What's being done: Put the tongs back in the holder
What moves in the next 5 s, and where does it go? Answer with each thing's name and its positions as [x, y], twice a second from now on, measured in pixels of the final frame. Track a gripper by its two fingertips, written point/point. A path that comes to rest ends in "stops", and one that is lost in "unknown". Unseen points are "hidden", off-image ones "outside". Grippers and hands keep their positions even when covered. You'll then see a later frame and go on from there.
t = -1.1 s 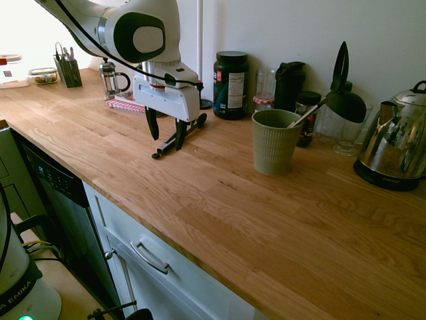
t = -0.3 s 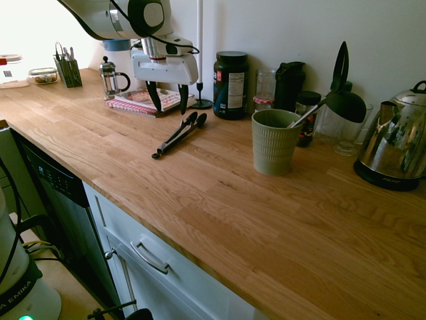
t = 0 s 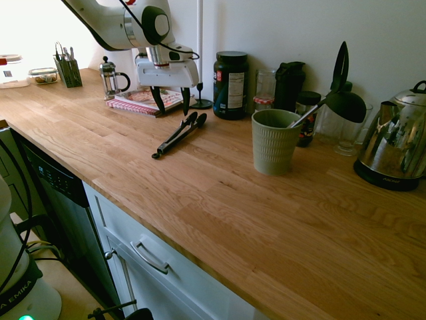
black and steel tongs: [180, 133] [180, 133] [180, 133] [180, 133] [182, 133] [188, 112] [197, 81] [206, 45] [238, 30] [281, 40] [288, 71]
gripper: [186, 116]/[166, 114] [189, 124]/[169, 122] [187, 126]/[169, 123] [186, 127]/[178, 126] [185, 128]/[184, 128] [188, 116]/[188, 116] [189, 77]/[189, 77] [200, 35]/[200, 35] [231, 3]/[231, 3] [273, 19]/[273, 19] [284, 57]/[284, 57]

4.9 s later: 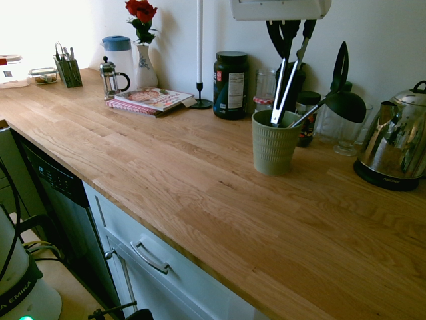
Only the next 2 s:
black and steel tongs: [289, 68] [286, 94] [286, 102] stops
gripper: [284, 54]/[284, 54] [283, 79]/[283, 79] [282, 85]/[281, 85] [268, 51]/[257, 50] [200, 69]/[178, 65]

